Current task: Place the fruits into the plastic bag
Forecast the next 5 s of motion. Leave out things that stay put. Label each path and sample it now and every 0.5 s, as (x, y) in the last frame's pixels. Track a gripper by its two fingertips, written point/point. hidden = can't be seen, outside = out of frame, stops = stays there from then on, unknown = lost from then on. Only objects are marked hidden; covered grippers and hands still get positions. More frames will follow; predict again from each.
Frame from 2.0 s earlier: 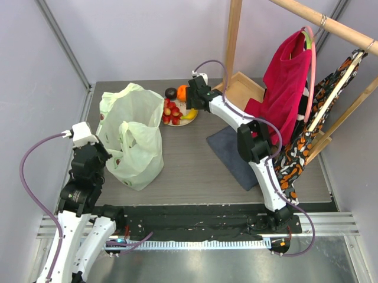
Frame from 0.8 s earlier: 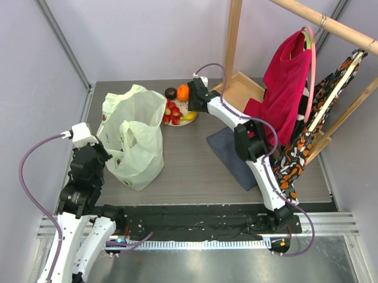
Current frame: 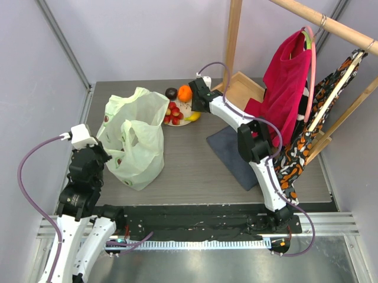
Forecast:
pale green plastic bag: (133, 137) (133, 137) (133, 137) (133, 137) (132, 137) (131, 136) (132, 137) (134, 139) (134, 143) (134, 146) (132, 148)
yellow banana: (194, 115) (200, 118) (195, 103) (182, 80) (157, 106) (141, 121) (129, 122) (131, 140) hidden hidden (139, 147)
robot's left gripper: (99, 141)/(99, 141) (100, 141)/(100, 141) (101, 141)/(101, 141) (102, 141)/(102, 141) (101, 141)/(102, 141) (102, 141)/(102, 141) (102, 141)/(102, 141) (102, 141)/(102, 141) (102, 141)/(102, 141) (99, 141)/(99, 141) (90, 145)/(90, 145)
robot's right gripper: (196, 109)/(202, 109) (202, 113)/(208, 113) (207, 103)/(214, 103) (183, 84)/(190, 82) (148, 112)/(155, 108) (144, 127)/(149, 123) (136, 134)/(141, 129) (142, 147)/(147, 143) (137, 150)/(148, 139) (140, 137)/(151, 126) (174, 100)/(185, 97)

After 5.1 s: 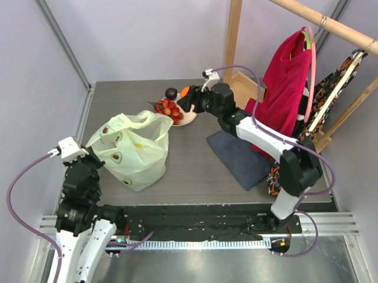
bunch of red fruits: (169, 111) (169, 111) (167, 111) (167, 111) (167, 111) (167, 112) (169, 114) (174, 114) (179, 107) (181, 108) (160, 135)
robot's right gripper: (177, 103)/(188, 101) (178, 114)/(187, 111) (174, 117)/(183, 112) (173, 117)/(181, 112) (172, 115)/(177, 112) (171, 117)/(177, 113) (169, 112)/(174, 108) (171, 107)/(177, 103) (180, 98)/(187, 95) (186, 92)/(193, 86) (164, 121)/(167, 111)

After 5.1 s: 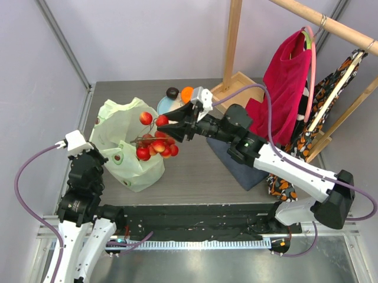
pale green plastic bag: (129, 143) (129, 143) (129, 142) (129, 142) (130, 144) (132, 147) (133, 149) (136, 156) (139, 164) (138, 167) (138, 168)
bunch of red fruits: (156, 139) (144, 125) (131, 125) (128, 130) (131, 135) (135, 138) (137, 138) (146, 149) (153, 162) (154, 161) (157, 162)
robot's right gripper: (159, 125)/(163, 115) (141, 117)/(146, 109) (124, 114)/(129, 107) (125, 122)/(130, 116) (133, 133)/(139, 128) (131, 139)/(142, 129) (128, 138)/(138, 127) (140, 155)/(144, 139) (131, 160)/(135, 145) (130, 200)/(131, 182) (145, 172)/(151, 151)

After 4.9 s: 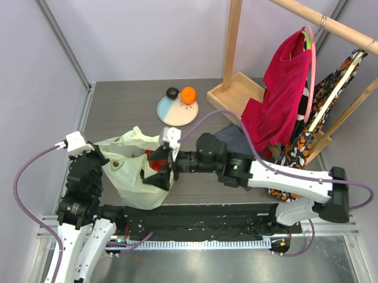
orange: (188, 95) (188, 95) (188, 95) (188, 95) (188, 95) (188, 95) (187, 96) (181, 87) (162, 88) (140, 121) hidden
robot's right gripper: (143, 179)/(148, 157) (172, 102)/(186, 94) (190, 99)/(203, 99) (192, 94)/(204, 95) (188, 96)/(199, 97) (187, 94)/(196, 96) (186, 93)/(192, 95) (183, 89)/(189, 90) (167, 79)/(172, 76) (144, 116)/(146, 106) (135, 155)/(139, 142)

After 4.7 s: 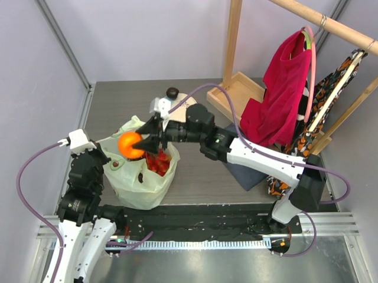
pale green plastic bag: (139, 163) (139, 163) (139, 163) (140, 163) (140, 164) (138, 165) (139, 169) (142, 173) stops
bunch of red fruits: (157, 160) (156, 161) (156, 162) (155, 162) (155, 162) (149, 163) (152, 166) (155, 168) stops
orange: (131, 145) hidden hidden hidden (164, 173) (155, 175) (158, 180) hidden hidden hidden hidden
robot's right gripper: (134, 143)/(137, 131) (141, 156)/(145, 145) (151, 150)/(156, 141) (152, 155)/(158, 145) (150, 158)/(158, 144) (143, 168)/(149, 150) (158, 140)/(165, 119) (152, 87)/(164, 76) (165, 90)/(178, 88) (166, 90)/(180, 91) (168, 92)/(181, 94)

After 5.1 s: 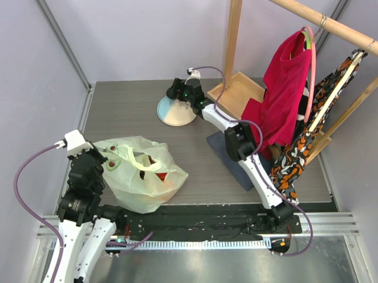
pale green plastic bag: (141, 173) (141, 173) (141, 173) (141, 172) (143, 172) (143, 172) (142, 170) (143, 169) (146, 169) (152, 169) (154, 165)
bunch of red fruits: (155, 167) (155, 167) (155, 167) (156, 167) (159, 167) (157, 167) (156, 166) (155, 165) (158, 165) (163, 164) (167, 162)
dark round fruit: (172, 93) (174, 93) (174, 94) (168, 103) (147, 114) (140, 173) hidden hidden hidden hidden (181, 155)
robot's left gripper: (91, 144)/(91, 144) (92, 144)/(92, 143) (91, 144)/(91, 144) (95, 143)/(95, 143) (99, 142)/(99, 142) (99, 142)/(99, 142) (99, 142)/(99, 142) (100, 142)/(100, 141) (108, 140)/(108, 140) (121, 131)/(122, 131) (131, 122)/(131, 122)
robot's right gripper: (168, 92)/(181, 93) (168, 95)/(180, 96) (170, 96)/(179, 97) (173, 99)/(182, 99) (146, 120)/(154, 106) (142, 182)/(147, 166) (150, 157)/(159, 145) (154, 156)/(165, 142) (154, 166)/(164, 145) (164, 145)/(176, 124) (170, 148)/(178, 135)

